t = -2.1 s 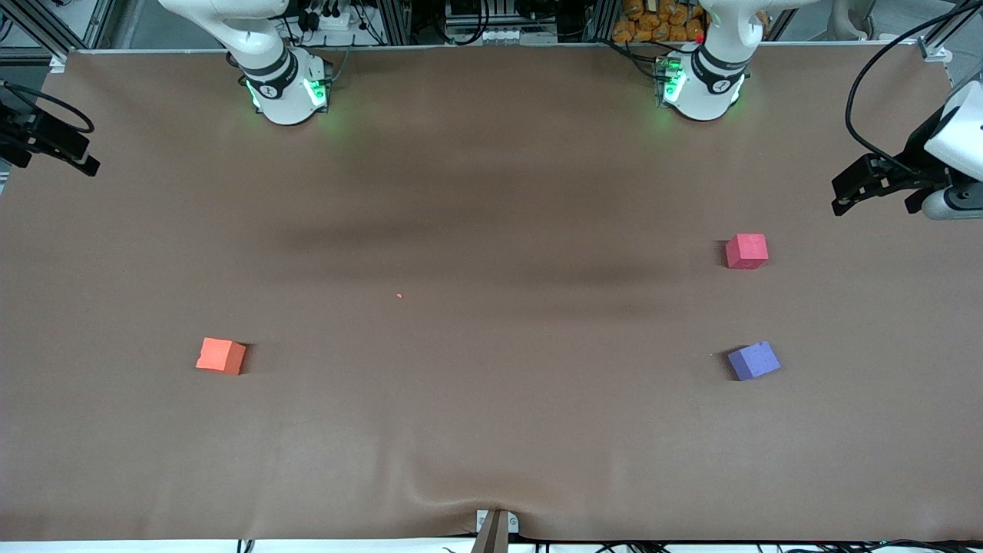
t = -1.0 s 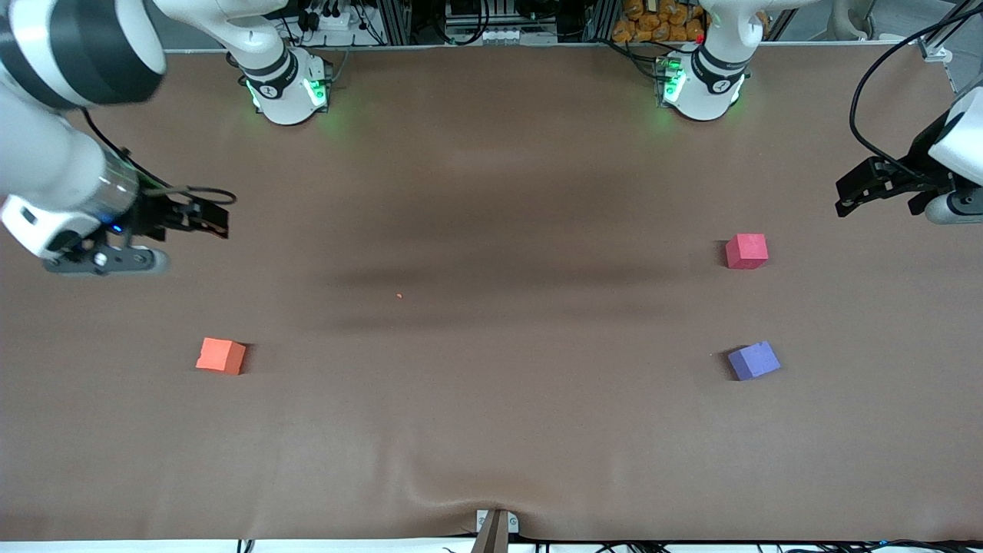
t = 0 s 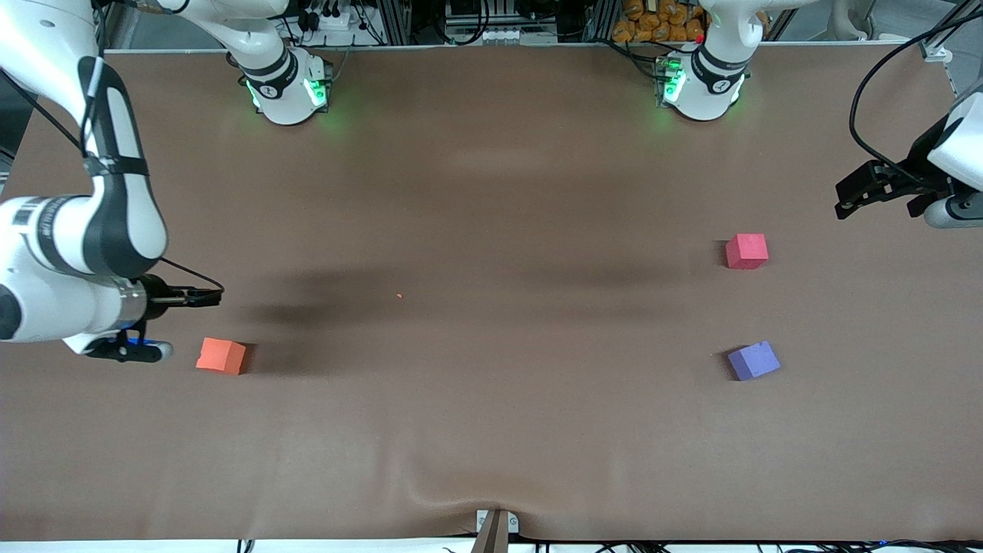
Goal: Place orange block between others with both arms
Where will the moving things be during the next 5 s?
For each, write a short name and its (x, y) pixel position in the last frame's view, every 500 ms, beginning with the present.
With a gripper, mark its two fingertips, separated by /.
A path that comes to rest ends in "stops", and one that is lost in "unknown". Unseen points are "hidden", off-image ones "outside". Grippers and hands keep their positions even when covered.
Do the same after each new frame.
orange block: (221, 356) (221, 356) (221, 356) (221, 356) (235, 360) (249, 363) (282, 359) (392, 321) (482, 283) (505, 275) (505, 273)
robot's right gripper: (172, 291)/(217, 294) (192, 296)/(235, 299) (189, 297)/(230, 302) (197, 329)/(236, 334) (197, 347)/(235, 352) (208, 354)/(233, 353) (266, 361)/(290, 353) (379, 327)/(402, 316) (467, 284)/(490, 277) (492, 273)/(515, 270) (481, 275)/(522, 273)

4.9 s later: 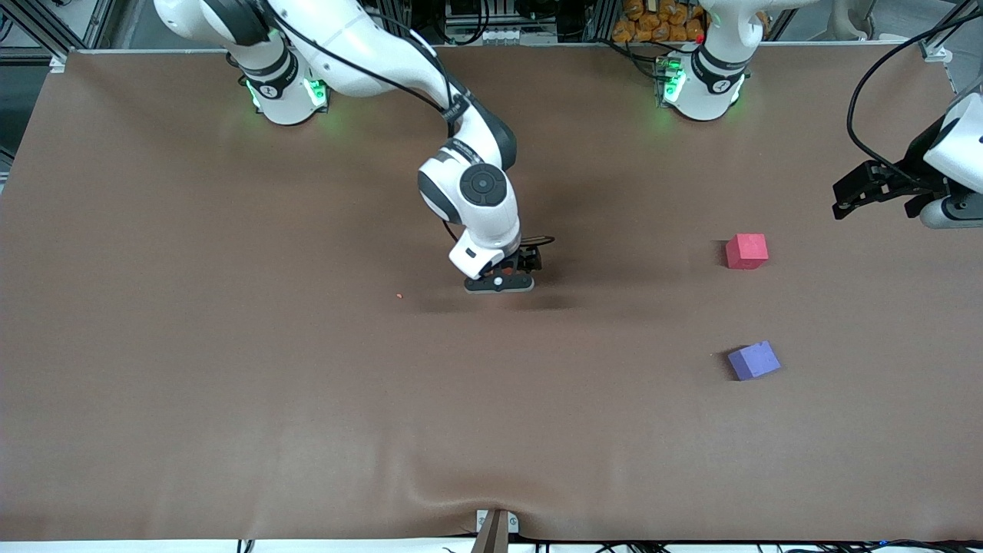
robot's left gripper: (838, 214)/(905, 211) (839, 214)/(905, 211) (837, 216)/(902, 213) (805, 231)/(868, 232) (680, 255)/(736, 253) (539, 282)/(587, 271) (490, 288)/(533, 278) (486, 278)/(528, 270) (487, 278)/(528, 271) (487, 277)/(527, 270) (495, 276)/(518, 272)
robot's right gripper: (485, 275)/(525, 273) (385, 302)/(431, 302) (221, 307)/(269, 304) (144, 260)/(195, 256) (65, 211)/(125, 209) (23, 189)/(88, 190) (9, 185)/(77, 187) stops

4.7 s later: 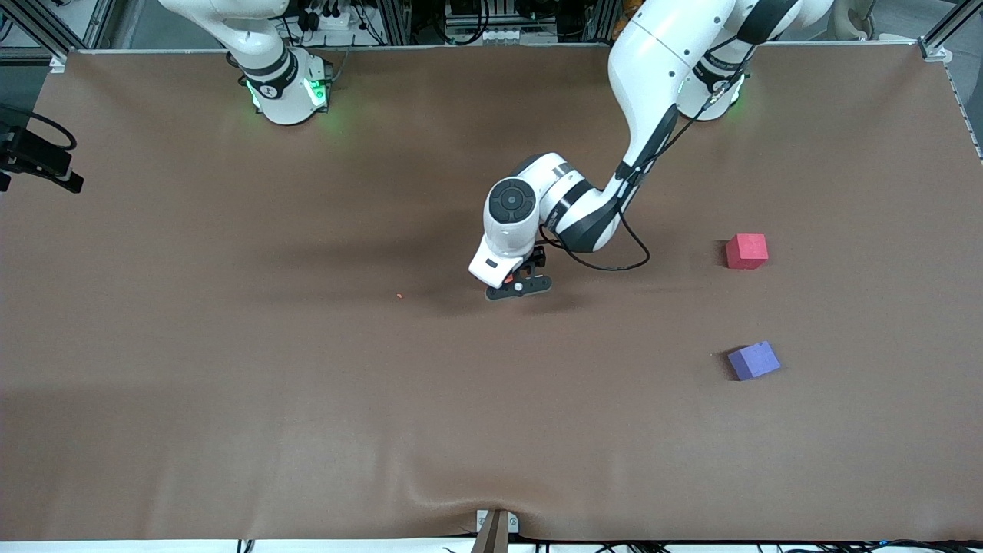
orange block: (505, 273) (513, 280) hidden hidden (753, 309) stops
robot's left gripper: (489, 277)/(525, 269) (499, 282)/(521, 277) (590, 313)/(613, 308) (687, 305)/(711, 304) (741, 307)/(763, 309) (757, 305)/(779, 307) (753, 305)/(774, 307) (748, 309)/(769, 310) (745, 311)/(787, 314) (782, 302)/(832, 305) (819, 272)/(879, 271)

